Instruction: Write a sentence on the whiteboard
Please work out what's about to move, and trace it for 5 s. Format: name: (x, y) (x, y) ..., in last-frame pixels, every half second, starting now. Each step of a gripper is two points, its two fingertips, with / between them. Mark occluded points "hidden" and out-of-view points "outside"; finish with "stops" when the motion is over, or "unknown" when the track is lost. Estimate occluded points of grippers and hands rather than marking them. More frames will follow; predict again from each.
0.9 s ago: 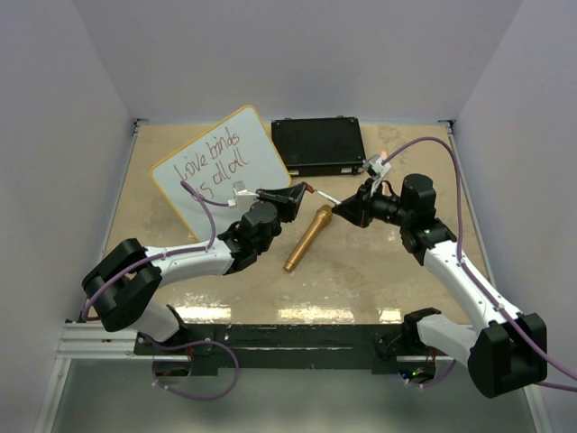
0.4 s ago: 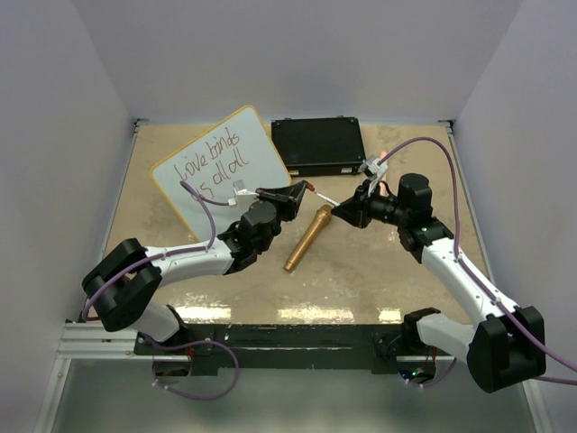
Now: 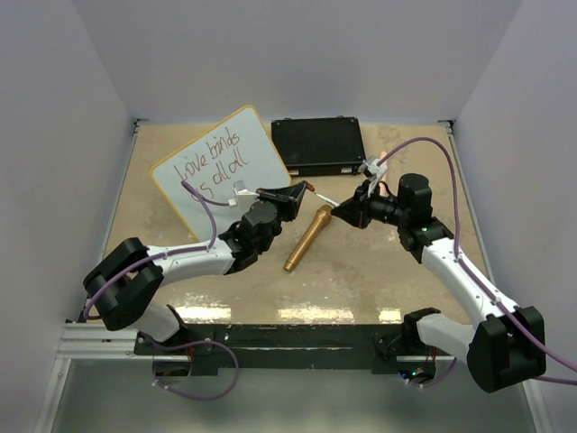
white marker with red cap: (327, 198) (328, 200) (328, 200) (328, 199) (329, 200) (330, 200) (337, 201) (345, 202) (348, 203) stops
robot's left gripper: (304, 184)/(304, 183) (303, 184)/(304, 183) (303, 185)/(303, 185) (304, 187)/(304, 186) (306, 187)/(306, 186) (308, 188)/(308, 187) (318, 190)/(318, 189) (326, 189)/(326, 189) (331, 190)/(331, 190) (334, 191)/(335, 191) (341, 191)/(341, 190)
robot's right gripper: (332, 210)/(334, 208) (332, 211)/(334, 209) (332, 211)/(334, 209) (333, 210)/(335, 208) (333, 210)/(335, 208) (333, 210)/(335, 208) (335, 208)/(337, 206) (338, 206)/(340, 204) (340, 206)/(343, 205) (344, 207)/(346, 205) (348, 206)/(350, 204)

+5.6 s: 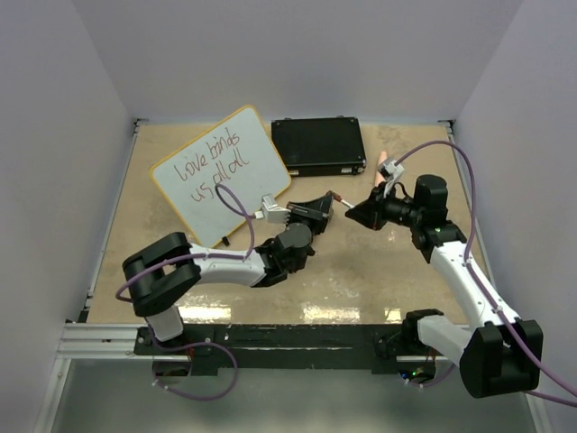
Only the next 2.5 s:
white marker with red cap: (351, 207) (356, 196) (357, 214) (362, 230) (358, 249) (358, 249)
robot's left gripper: (334, 198)/(335, 197) (332, 244)/(336, 236) (283, 235)/(297, 240) (253, 221)/(280, 231) (236, 175)/(266, 185) (222, 167)/(254, 178)
robot's right gripper: (348, 211)/(350, 209) (356, 201)/(358, 199) (359, 226)/(360, 223) (360, 236)/(362, 230) (361, 222)/(376, 198) (379, 162)/(415, 150)

